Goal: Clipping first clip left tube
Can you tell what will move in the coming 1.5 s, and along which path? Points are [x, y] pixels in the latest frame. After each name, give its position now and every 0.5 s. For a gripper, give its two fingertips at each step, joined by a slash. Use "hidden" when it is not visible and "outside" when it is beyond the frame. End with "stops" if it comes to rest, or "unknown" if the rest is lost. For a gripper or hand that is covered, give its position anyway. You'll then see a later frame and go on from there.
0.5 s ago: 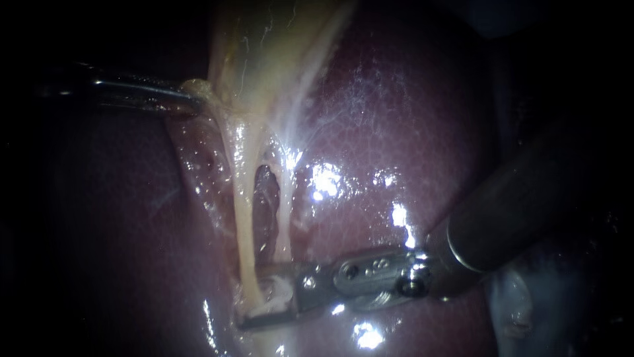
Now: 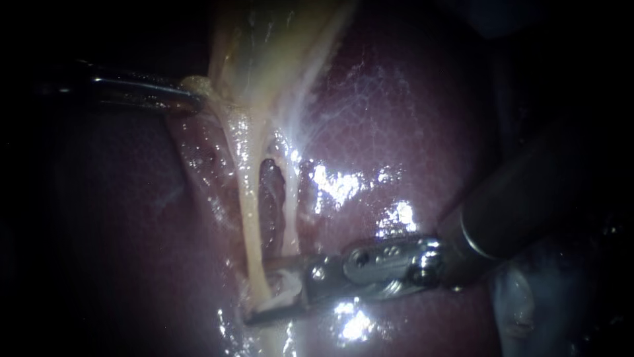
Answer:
white surgical clip: [273, 292] [278, 275] [273, 268] [270, 271]
right gripper: [247, 319]/[244, 270] [248, 310]/[245, 262] stops

